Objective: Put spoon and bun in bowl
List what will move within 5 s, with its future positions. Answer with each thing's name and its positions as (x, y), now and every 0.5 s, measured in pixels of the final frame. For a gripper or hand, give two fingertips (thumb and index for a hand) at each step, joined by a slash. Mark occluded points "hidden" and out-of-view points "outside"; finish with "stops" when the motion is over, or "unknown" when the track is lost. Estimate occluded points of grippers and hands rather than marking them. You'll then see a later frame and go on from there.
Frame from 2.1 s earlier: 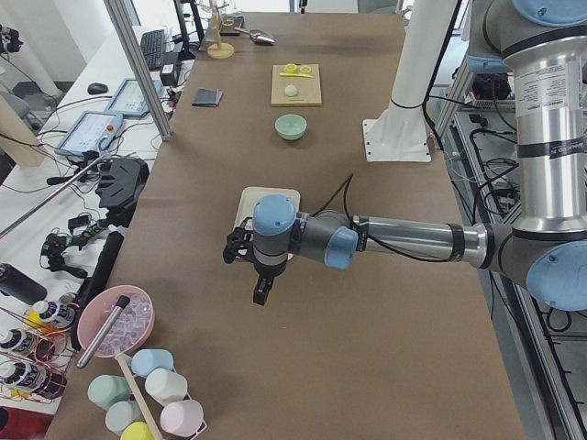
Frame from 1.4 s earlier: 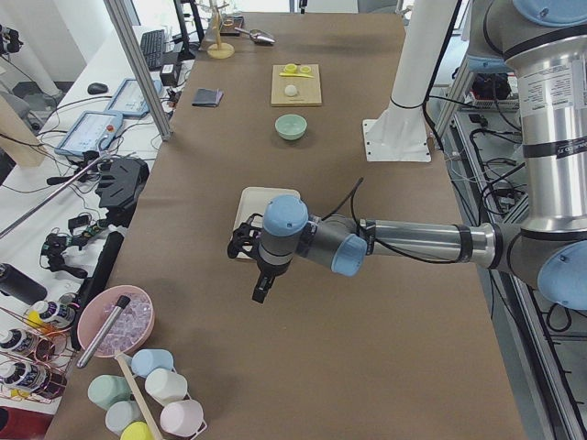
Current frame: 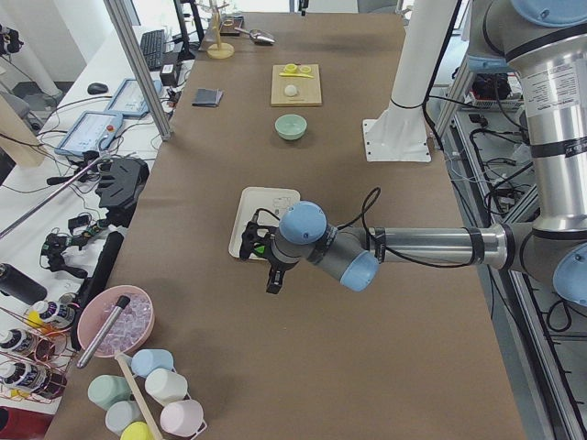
white spoon: hidden hidden hidden hidden (267, 227) (267, 227) (267, 227) (270, 205) (273, 177) (277, 148) (280, 132)
left gripper: (271, 293)/(273, 289) (266, 282)/(268, 277) (260, 270)/(262, 265) (252, 246)/(254, 242) (244, 220)/(246, 216) (246, 228)/(248, 223) (249, 232)/(251, 226) (255, 210)/(256, 204) (261, 181)/(262, 176) (268, 152)/(268, 148) (272, 135)/(273, 132)
right gripper: (303, 16)/(303, 13) (300, 16)/(301, 13) (298, 16)/(299, 13) (294, 27)/(295, 24) (291, 43)/(291, 40) (292, 58)/(292, 54) (292, 62)/(292, 59) (293, 70)/(293, 66) (294, 78)/(294, 74) (295, 87)/(295, 83) (294, 90)/(294, 86)
person's left hand: outside outside outside outside (98, 44)/(105, 44) (143, 33)/(152, 31) (146, 37)/(158, 36) (131, 39)/(141, 39) (110, 42)/(118, 43) (89, 44)/(94, 46) outside
person's right hand: outside outside outside outside outside (13, 70)/(11, 75) (15, 68)/(14, 72) (24, 67)/(23, 72) (34, 66)/(34, 73) (44, 66)/(45, 73) (46, 67)/(46, 74)

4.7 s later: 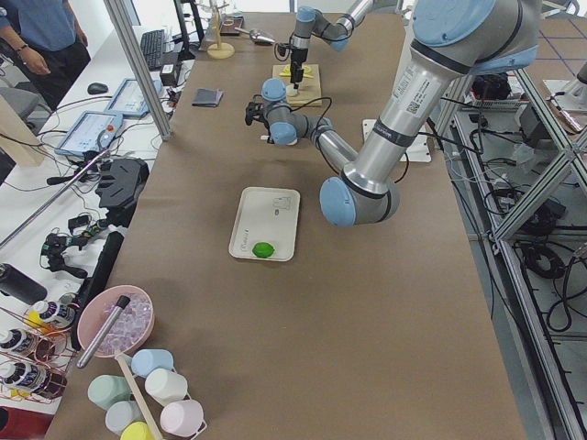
white spoon: (278, 138) (281, 129) (284, 120) (292, 120) hidden hidden hidden (299, 122) stops
round white bun: (291, 90) hidden hidden hidden hidden hidden hidden (293, 126) stops
left gripper: (270, 142)/(271, 138) (274, 132)/(275, 128) (278, 122)/(279, 118) (287, 122)/(288, 118) (281, 125)/(282, 122) (274, 129)/(275, 126) (266, 140)/(267, 136) (257, 162)/(259, 159) (253, 180)/(254, 175) (256, 235)/(258, 231) (260, 291)/(261, 287)
right gripper: (295, 90)/(295, 85) (294, 90)/(294, 86) (293, 91)/(293, 86) (290, 87)/(290, 83) (289, 87)/(289, 83) (287, 88)/(287, 85) (288, 94)/(288, 90) (292, 107)/(292, 103) (291, 79)/(291, 76) (290, 52)/(290, 49) (290, 25)/(290, 22)
person's right hand: (48, 66)/(49, 73) (45, 67)/(44, 74) (42, 68)/(40, 76) (13, 85)/(11, 93) outside outside outside outside outside outside outside

